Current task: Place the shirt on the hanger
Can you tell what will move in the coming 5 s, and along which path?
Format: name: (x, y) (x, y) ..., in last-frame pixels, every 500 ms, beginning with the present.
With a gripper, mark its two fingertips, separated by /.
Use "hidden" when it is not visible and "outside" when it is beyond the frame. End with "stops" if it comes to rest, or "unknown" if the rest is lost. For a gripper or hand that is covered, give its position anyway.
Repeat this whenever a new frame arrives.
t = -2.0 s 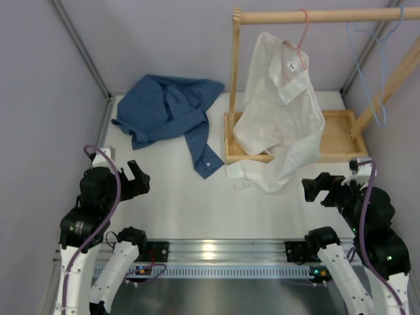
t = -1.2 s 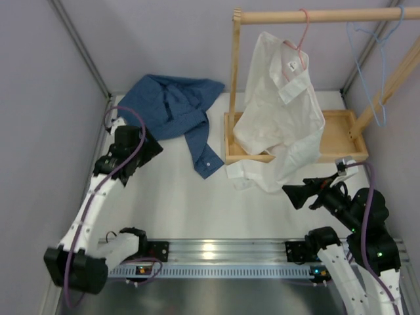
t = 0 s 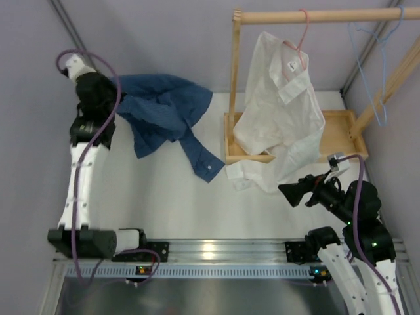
blue checked shirt: (167, 116) (119, 157) (179, 212) (181, 213) (184, 209) (184, 209) (181, 176) (207, 188) (211, 196) stops
robot's left gripper: (114, 86)/(114, 86) (121, 68)/(121, 68) (216, 167)/(216, 167) (221, 160)/(240, 164) (179, 158)/(202, 156) (197, 171)/(197, 171) (174, 112)/(174, 112) (189, 122)/(189, 122) (206, 173)/(206, 173) (192, 170)/(192, 170) (184, 171)/(184, 171)
robot's right gripper: (279, 185)/(298, 179) (285, 174)/(306, 170) (266, 184)/(281, 180) (234, 203)/(248, 193) (233, 201)/(250, 193) (237, 202)/(237, 201) (247, 168)/(247, 168) (257, 178)/(258, 177) (246, 195)/(262, 187) (224, 179)/(235, 171) (218, 174)/(219, 173)

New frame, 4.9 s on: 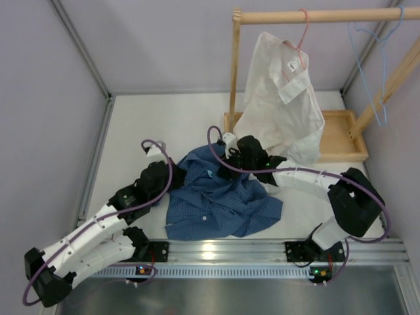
robot's left gripper: (185, 172)/(185, 172) (196, 171)/(198, 172) (201, 162)/(219, 171) (214, 177)/(224, 185) (217, 174)/(217, 174) (210, 175)/(210, 175) (203, 180)/(203, 180) (201, 187)/(201, 187) (200, 191)/(200, 191) stops
robot's right gripper: (218, 174)/(220, 172) (236, 154)/(236, 154) (252, 164)/(252, 164) (254, 161)/(254, 161) (248, 162)/(255, 159) (277, 115)/(302, 109) (366, 88)/(403, 96) (359, 84)/(383, 87) (361, 87)/(363, 87) (365, 86)/(365, 86) (365, 88)/(377, 90)

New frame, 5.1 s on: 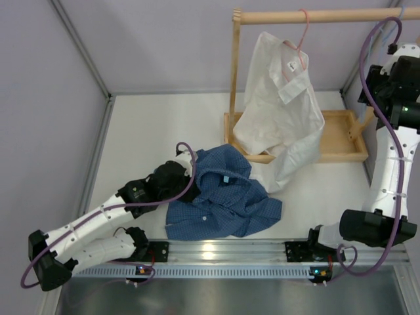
light blue wire hanger: (376, 63) (381, 62) (382, 59) (376, 62) (361, 81) (320, 119) (267, 150) (250, 163) (243, 158) (240, 156) (240, 167)
robot's left gripper: (199, 192)/(199, 192) (200, 193)/(200, 193) (200, 193)/(200, 193) (198, 190)/(198, 190) (192, 176)/(192, 176) (196, 163)/(196, 163) (187, 145)/(187, 145) (189, 149)/(189, 149) (200, 154)/(200, 154) (189, 151)/(189, 151) (194, 149)/(194, 149)
robot's right gripper: (364, 92)/(378, 94) (366, 103)/(368, 103) (366, 95)/(367, 95) (361, 95)/(362, 95) (345, 128)/(345, 128) (338, 173)/(339, 173) (283, 194)/(283, 194) (276, 200)/(277, 200) (261, 194)/(261, 194) (264, 189)/(265, 188) (264, 198)/(264, 198)

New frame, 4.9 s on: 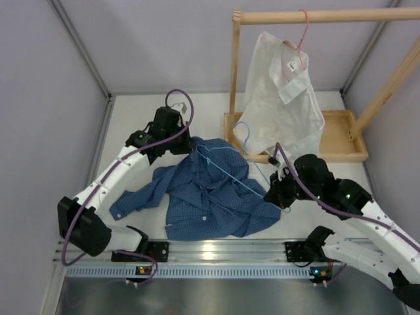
blue checked shirt: (207, 194) (206, 194) (203, 191) (200, 188) (199, 188) (197, 187) (196, 189) (195, 191) stops
light blue wire hanger: (241, 167) (232, 169) (222, 158) (217, 156) (217, 157) (218, 161) (218, 167) (215, 169) (214, 170) (213, 168) (206, 158)
robot's left gripper: (194, 149)/(194, 149) (216, 156)/(216, 156) (199, 145)/(199, 145) (212, 157)/(212, 157) (193, 120)/(215, 142) (206, 116)/(217, 149) (211, 121)/(212, 151) (220, 139)/(218, 159) (221, 151)/(219, 160) (219, 157)/(218, 158) (211, 136)/(211, 136)
robot's right gripper: (264, 198)/(265, 198) (249, 198)/(250, 198) (242, 184)/(242, 183) (231, 179)/(231, 178) (231, 178)/(231, 177) (235, 180)/(235, 180) (237, 185)/(237, 185) (237, 187)/(237, 186) (235, 187)/(235, 187) (235, 188)/(235, 185) (249, 180)/(259, 167)

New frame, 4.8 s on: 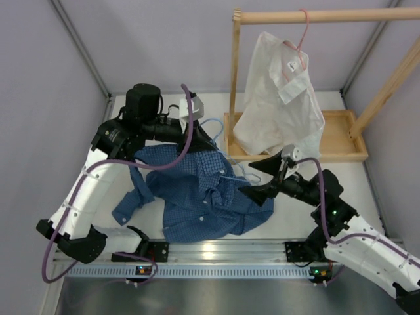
blue checked shirt: (195, 192) (195, 193) (195, 194) (195, 194) (198, 195) (198, 194) (197, 192) (201, 182) (201, 191) (203, 201) (204, 203)
light blue wire hanger: (207, 159) (204, 155) (203, 154) (206, 155) (199, 161) (190, 168) (188, 159) (196, 142) (205, 157) (217, 179) (223, 184)
robot's left gripper: (215, 146)/(215, 146) (207, 135)/(207, 135) (209, 140)/(209, 140) (210, 142)/(210, 142) (201, 145)/(201, 146) (188, 156)/(188, 157) (185, 150)/(185, 150) (197, 121)/(197, 121) (210, 148)/(210, 149) (228, 174)/(228, 174) (233, 176)/(233, 177)
robot's right gripper: (238, 187)/(248, 165) (242, 178)/(247, 178) (225, 190)/(229, 193) (223, 191)/(224, 192) (245, 167)/(246, 168) (249, 155)/(249, 155) (240, 151)/(240, 151) (220, 165)/(221, 164) (265, 170)/(276, 157) (235, 173)/(239, 156) (221, 165)/(222, 157)

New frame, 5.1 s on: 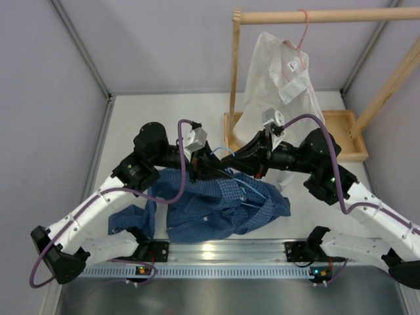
blue checked shirt: (204, 203) (208, 199) (214, 193) (221, 192) (228, 186) (234, 188) (246, 206) (249, 215) (250, 218) (248, 219) (245, 220)
light blue wire hanger: (224, 184) (234, 178) (237, 172) (243, 168) (265, 160) (267, 158) (272, 179) (274, 190) (272, 196) (271, 198) (268, 199)
robot's left gripper: (233, 175)/(233, 175) (202, 130)/(218, 154) (158, 150)/(179, 155) (168, 155)/(168, 155) (149, 133)/(149, 133) (142, 116)/(168, 115) (221, 136)/(219, 168) (252, 171)/(242, 196) (252, 185)/(251, 185) (245, 187)/(244, 188) (243, 190)/(243, 191)
robot's right gripper: (221, 161)/(221, 161) (231, 153)/(231, 153) (238, 146)/(239, 145) (243, 142)/(243, 141) (274, 137)/(274, 137) (272, 126)/(273, 125) (279, 167)/(279, 166) (275, 174)/(276, 173) (277, 179)/(277, 178) (294, 204)/(301, 180) (307, 221)/(311, 199)

